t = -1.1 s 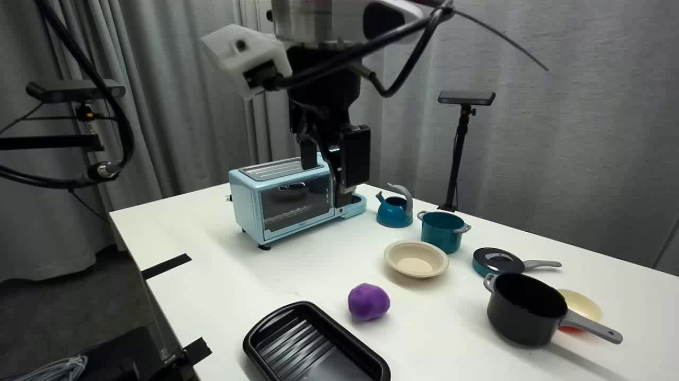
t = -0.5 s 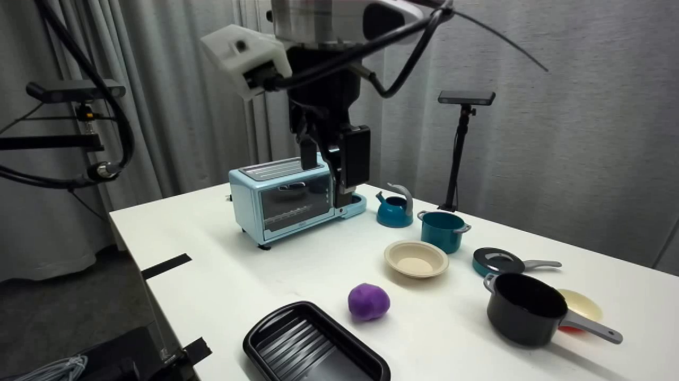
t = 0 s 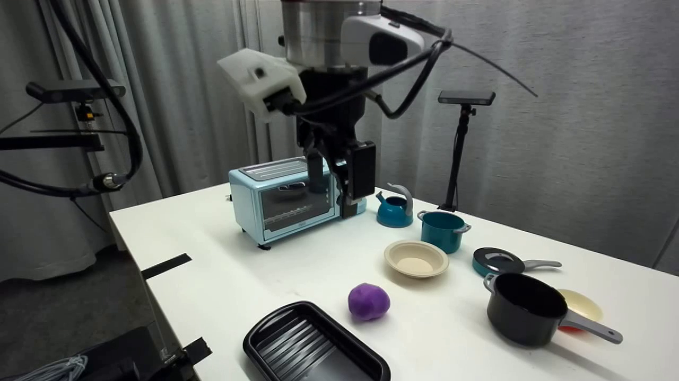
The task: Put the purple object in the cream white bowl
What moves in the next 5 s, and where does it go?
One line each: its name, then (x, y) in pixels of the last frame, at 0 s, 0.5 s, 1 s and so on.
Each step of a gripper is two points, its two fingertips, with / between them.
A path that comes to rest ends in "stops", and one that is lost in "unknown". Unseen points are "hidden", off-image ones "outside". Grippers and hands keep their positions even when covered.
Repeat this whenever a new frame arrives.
purple ball: (368, 303) (368, 303) (368, 303) (368, 303) (368, 303) (368, 301) (370, 268) (372, 236) (378, 212) (414, 237) (417, 261)
gripper: (347, 215)/(317, 182) (352, 271)/(324, 238) (360, 298)/(331, 268) (367, 308)/(337, 281) (367, 307)/(338, 280) (384, 315)/(356, 289) (387, 316)/(375, 304) (370, 269)/(368, 267) (384, 217)/(384, 217) (424, 244)/(424, 244) (424, 270)/(424, 270)

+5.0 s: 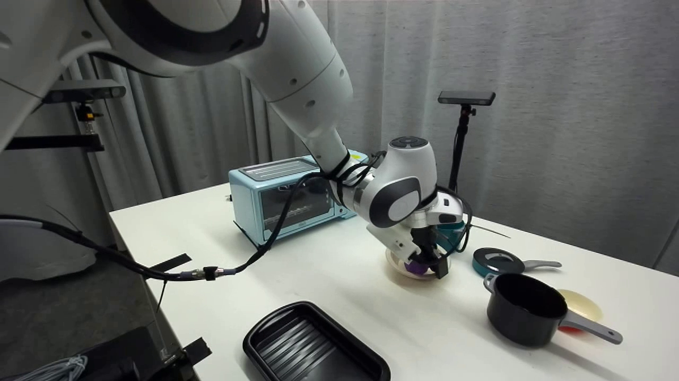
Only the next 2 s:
purple ball: (417, 261) (409, 255) (406, 248) stops
cream white bowl: (416, 261) (406, 256) (403, 249) stops
gripper: (424, 270)/(424, 270) (413, 265)/(408, 261) (422, 248)/(404, 234) (424, 214)/(400, 199) (424, 201)/(400, 187)

